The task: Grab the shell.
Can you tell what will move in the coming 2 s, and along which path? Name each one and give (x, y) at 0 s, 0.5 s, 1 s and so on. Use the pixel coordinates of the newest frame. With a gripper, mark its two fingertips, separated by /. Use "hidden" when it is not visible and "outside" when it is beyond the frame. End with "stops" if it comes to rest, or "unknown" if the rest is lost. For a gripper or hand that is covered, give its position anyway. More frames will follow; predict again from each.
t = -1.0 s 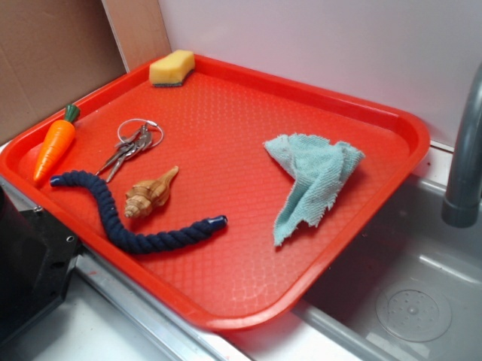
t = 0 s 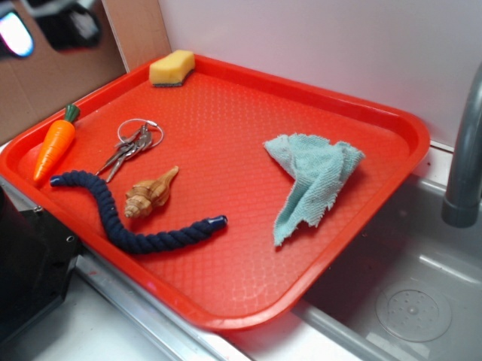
tan spiral shell: (150, 195) (150, 195) (150, 195) (143, 195) (132, 178)
robot's right gripper: (33, 59)/(88, 51) (98, 127)/(156, 125) (120, 179)/(175, 183) (136, 203)/(178, 208) (130, 194)/(172, 197)

